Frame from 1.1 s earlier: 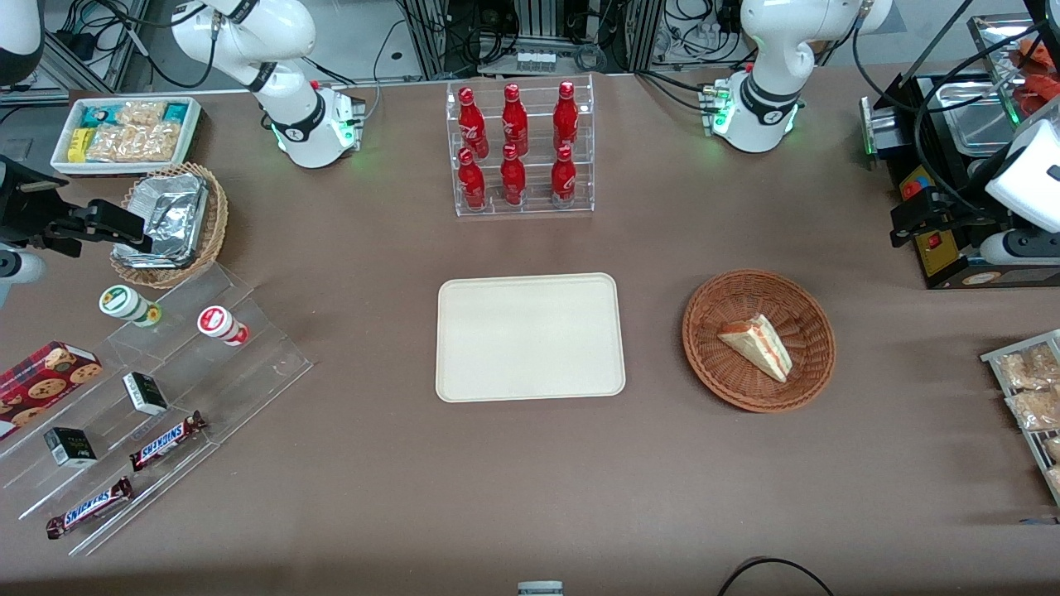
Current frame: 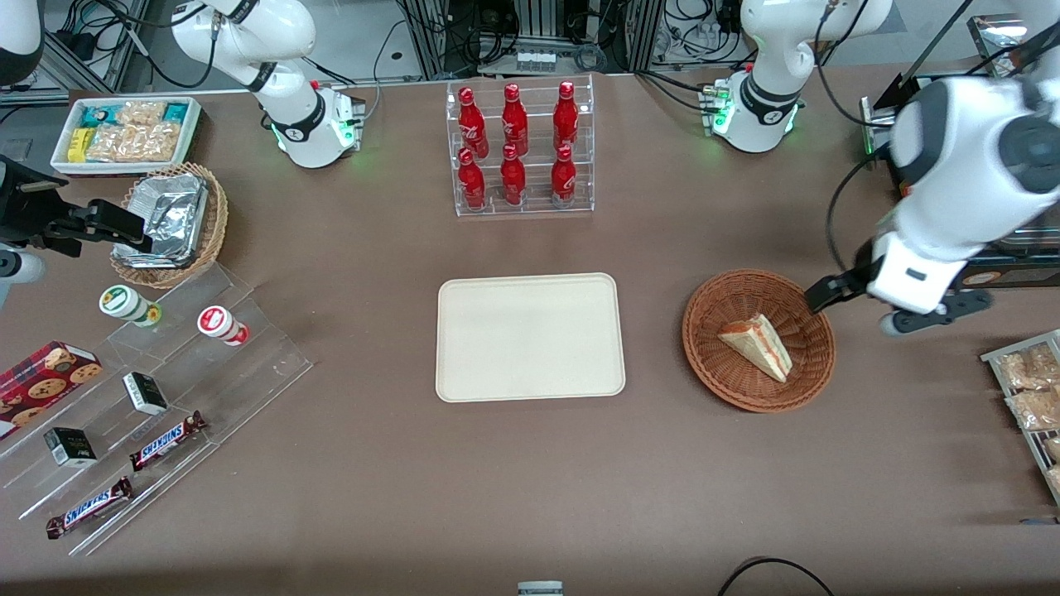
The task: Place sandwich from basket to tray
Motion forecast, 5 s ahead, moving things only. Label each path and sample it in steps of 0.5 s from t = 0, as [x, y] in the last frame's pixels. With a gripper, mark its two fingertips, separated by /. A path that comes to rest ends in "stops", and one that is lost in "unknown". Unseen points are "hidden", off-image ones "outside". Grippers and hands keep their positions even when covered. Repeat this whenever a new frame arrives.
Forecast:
triangular sandwich: [757, 346] [757, 346] [757, 346] [757, 346] [758, 347] [774, 352] [701, 348] [626, 344] [576, 339] [527, 334] [527, 333]
gripper: [814, 309]/[867, 293] [769, 331]/[800, 299] [755, 341]/[782, 310] [745, 346]/[771, 315] [745, 343]/[762, 322] [766, 342]/[771, 336] [717, 332]/[724, 327] [600, 310]/[608, 307] [529, 307]/[536, 306] [524, 313]/[531, 312] [511, 315]/[536, 314]

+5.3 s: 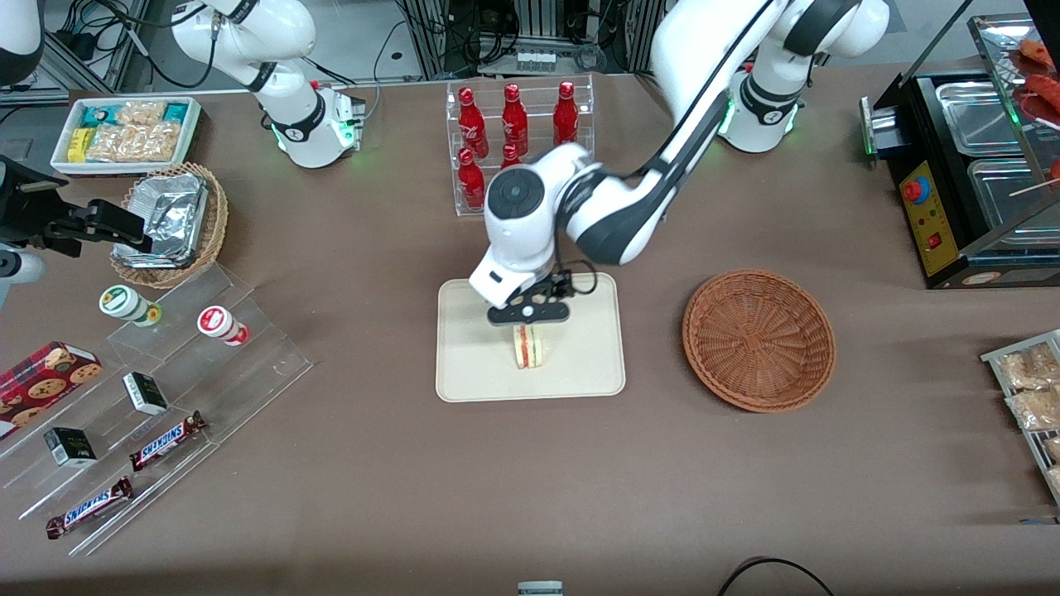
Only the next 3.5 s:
gripper: [507, 306]/[553, 303] [591, 310]/[647, 296] [703, 286]/[767, 271] [793, 260]/[861, 253] [845, 229]/[915, 230] [873, 225]/[944, 225] [882, 227]/[954, 226] [880, 226]/[952, 226]

